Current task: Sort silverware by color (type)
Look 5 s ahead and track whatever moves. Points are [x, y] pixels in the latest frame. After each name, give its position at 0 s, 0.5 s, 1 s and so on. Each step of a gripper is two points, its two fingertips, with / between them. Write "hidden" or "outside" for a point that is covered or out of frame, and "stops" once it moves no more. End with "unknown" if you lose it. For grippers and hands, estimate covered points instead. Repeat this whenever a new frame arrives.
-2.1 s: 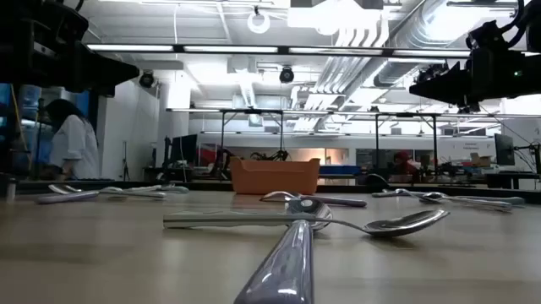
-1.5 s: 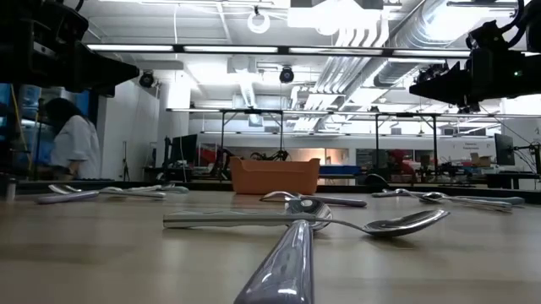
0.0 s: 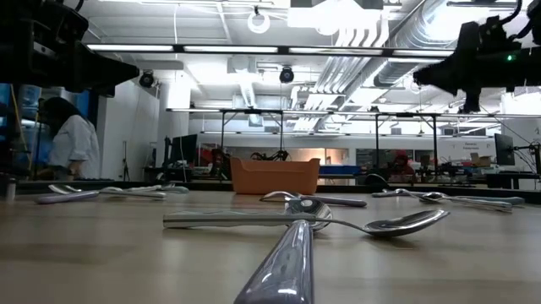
purple-handled spoon: [314, 200] [314, 200] [314, 200] [314, 200] [314, 200] [314, 200] [314, 200] [314, 200] [314, 200] [316, 198] [308, 173]
robot's right gripper: [413, 74]/[413, 75] [391, 77]/[391, 77] [343, 87]/[343, 87] [305, 114]/[305, 114] [306, 167]/[314, 166] [311, 194]/[318, 193] [311, 196]/[318, 195] [311, 203]/[319, 201] [312, 203]/[319, 202] [315, 202]/[316, 202] [308, 173]/[309, 174]

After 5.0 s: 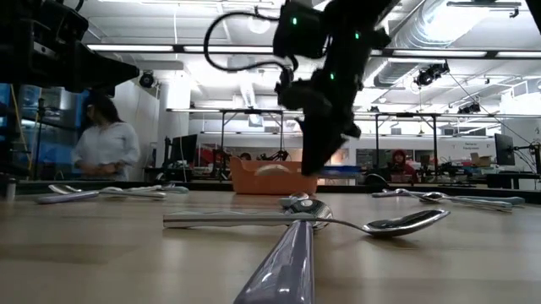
purple-handled spoon: [308, 173] [367, 91] [455, 31] hidden hidden hidden hidden hidden hidden hidden hidden
robot's left gripper: [137, 72]/[136, 72] [137, 72]/[136, 72] [137, 72]/[136, 72] [137, 72]/[136, 72] [137, 72]/[136, 72] [137, 72]/[136, 72] [137, 72]/[136, 72] [137, 73]/[136, 72] [137, 72]/[136, 72] [137, 72]/[136, 70] [139, 106]/[138, 105]
robot's right gripper: [308, 173]/[309, 174] [337, 90]/[338, 91] outside outside outside outside outside [341, 121]/[341, 121] [251, 124]/[251, 124] [252, 131]/[252, 131] [255, 133]/[255, 133]

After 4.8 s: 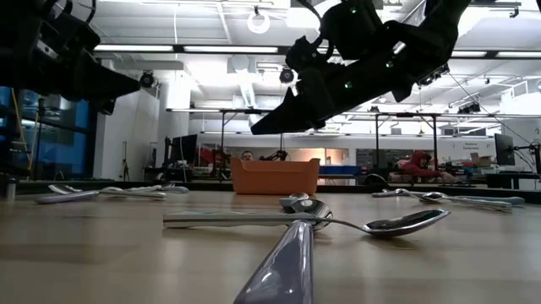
white-handled spoon: [108, 192] [108, 192] [108, 192] [108, 192] [108, 192] [108, 192] [105, 190] [122, 171] [177, 128] [212, 96] [218, 79]
robot's left gripper: [138, 88]/[137, 87] [138, 124]/[137, 123] [145, 110]/[140, 105] [149, 130]/[142, 125] [153, 165]/[145, 164] [148, 193]/[140, 195] [138, 200]/[138, 200] [160, 173]/[160, 174] [213, 104]/[213, 104] [232, 65]/[231, 64] [234, 51]/[233, 50]
robot's right gripper: [253, 132]/[253, 132] [256, 133]/[256, 133] [267, 126]/[267, 126] [267, 127]/[267, 127] [270, 137]/[270, 137] [270, 138]/[270, 138] [270, 138]/[270, 138] [271, 140]/[271, 140] [266, 135]/[266, 135] [222, 93]/[228, 102] [209, 72]/[213, 77]

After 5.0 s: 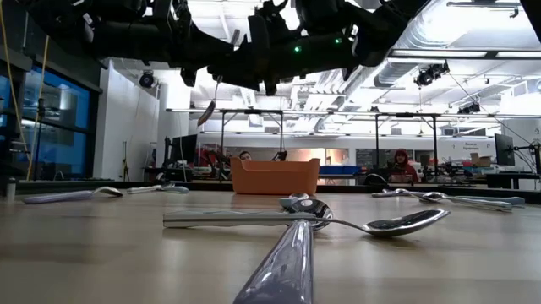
white-handled spoon: [218, 79] [221, 80] [257, 90] [280, 139] [274, 164] [273, 166] [272, 167] hidden hidden hidden hidden
robot's left gripper: [234, 51]/[233, 50] [231, 49]/[230, 43] [205, 79]/[204, 74] [200, 83]/[200, 78] stops
robot's right gripper: [209, 72]/[213, 77] [214, 80]/[214, 80] [256, 96]/[256, 96] [277, 145]/[277, 145] [282, 172]/[282, 172] [278, 177]/[279, 177] [277, 177]/[277, 177] [277, 177]/[279, 177] [274, 144]/[275, 144] [211, 106]/[211, 106] [195, 110]/[195, 110]

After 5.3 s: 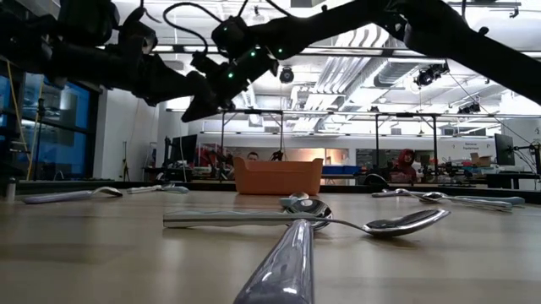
robot's left gripper: [199, 89]/[199, 85] [198, 94]/[197, 90] [196, 100]/[196, 96] [199, 93]/[198, 89] [197, 98]/[196, 95] [197, 99]/[196, 96] [197, 98]/[196, 94] [193, 107]/[191, 103] [193, 105]/[193, 103] [193, 114]/[193, 114] [196, 123]/[196, 123]
robot's right gripper: [183, 119]/[183, 119] [173, 123]/[173, 123] [172, 125]/[172, 125] [178, 109]/[178, 109] [201, 107]/[201, 107] [225, 121]/[225, 121] [315, 93]/[315, 93] [362, 108]/[362, 108] [385, 130]/[385, 130] [418, 147]/[420, 149] [466, 166]/[464, 165]

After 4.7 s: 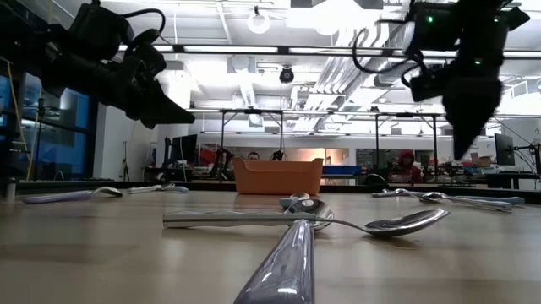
blue-handled utensil: [470, 198] [470, 198] [470, 198] [470, 198] [472, 198] [470, 198] [462, 192] [418, 153] [337, 87] [319, 47] [305, 27]
white-handled spoon: [466, 202] [466, 202] [466, 202] [466, 202] [465, 201] [460, 201] [456, 201] [446, 200] stops
robot's left gripper: [195, 120]/[195, 120] [196, 128]/[196, 128] [200, 135]/[200, 135] [201, 144]/[201, 144] [204, 138]/[204, 138] [204, 138]/[204, 138] [204, 136]/[204, 136] [211, 118]/[211, 117] [225, 80]/[224, 74] [236, 54]/[232, 43] [252, 45]/[247, 32]
robot's right gripper: [459, 158]/[459, 159] [471, 179]/[469, 178] [487, 200]/[483, 197] [487, 204]/[484, 201] [483, 202]/[483, 201] [465, 204]/[465, 203] [458, 203]/[458, 203] [411, 155]/[411, 155] [330, 83]/[330, 83] [314, 41]/[314, 41] [297, 10]/[297, 10]

